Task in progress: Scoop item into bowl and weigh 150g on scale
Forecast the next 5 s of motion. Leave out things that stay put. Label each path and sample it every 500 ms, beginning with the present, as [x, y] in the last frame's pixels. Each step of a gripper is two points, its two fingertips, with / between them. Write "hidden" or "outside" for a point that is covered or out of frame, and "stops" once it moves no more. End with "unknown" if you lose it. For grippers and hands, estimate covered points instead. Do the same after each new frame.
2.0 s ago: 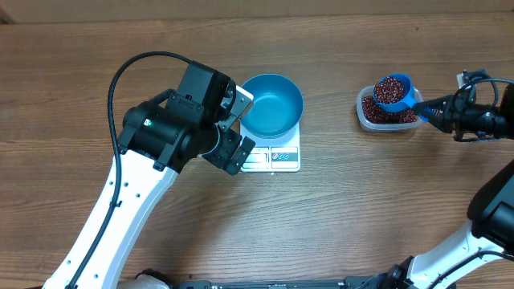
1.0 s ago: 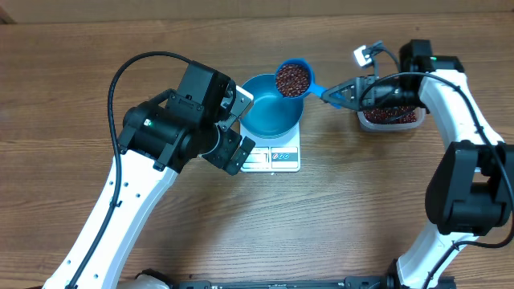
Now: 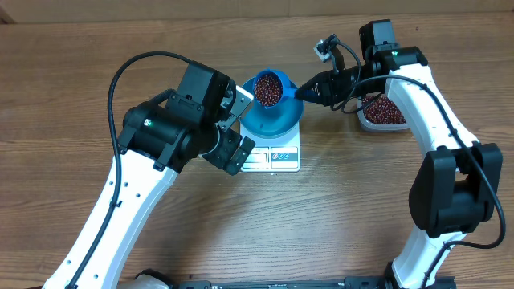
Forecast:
blue plastic scoop: [275, 89] [280, 92] [281, 89] [283, 89] [286, 85] [287, 83] [285, 84] [280, 83] [280, 84] [312, 75] [360, 60]
robot's right gripper: [298, 94]/[298, 94] [303, 94]/[303, 94] [309, 89]/[309, 89] [300, 93]/[300, 93] [303, 91]/[303, 91] [302, 90]/[302, 90] [299, 93]/[299, 93] [292, 95]/[292, 94] [289, 97]/[289, 97] [301, 87]/[301, 87] [401, 76]/[401, 76]

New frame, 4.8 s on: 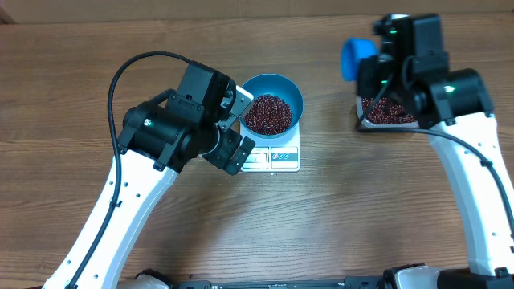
blue plastic scoop: [360, 60] hidden [402, 112] [394, 111] [383, 111] [382, 111] hidden hidden [383, 106] stops
robot's right gripper: [368, 72]/[368, 72] [414, 79]/[414, 79] [401, 103]/[401, 103] [393, 111]/[393, 111] [383, 112]/[383, 112] [378, 120]/[378, 120] [369, 120]/[369, 120] [369, 118]/[369, 118] [377, 114]/[377, 114] [385, 112]/[385, 112] [391, 113]/[391, 113]

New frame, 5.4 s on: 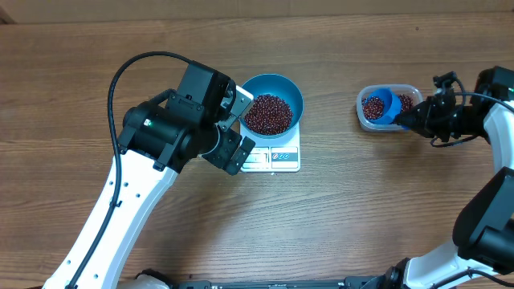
blue plastic scoop: [385, 108] [396, 106] [394, 93] [369, 72] [303, 84] [296, 84] [293, 83] [292, 82] [292, 81] [290, 82] [287, 84]
robot's right gripper: [397, 120]/[397, 120] [408, 118]/[409, 118] [412, 113]/[412, 113] [384, 89]/[384, 89] [320, 100]/[321, 100] [315, 97]/[315, 97] [311, 98]/[311, 98] [307, 98]/[307, 98] [308, 96]/[308, 96] [307, 97]/[307, 97] [301, 97]/[301, 97]

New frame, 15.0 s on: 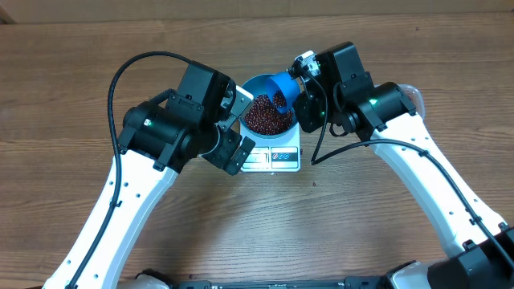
blue plastic scoop: [285, 92] [285, 92] [285, 92] [284, 92] [284, 94] [283, 96] [281, 96] [292, 90] [381, 76] [417, 89] [422, 92]
robot's right gripper: [298, 106]/[298, 106] [298, 106]/[298, 106] [298, 106]/[299, 106] [299, 106]/[299, 106] [299, 106]/[299, 106] [295, 109]/[296, 109] [300, 106]/[300, 106] [313, 99]/[313, 99] [392, 95]/[392, 95] [417, 110]/[417, 110] [415, 108]/[415, 108]

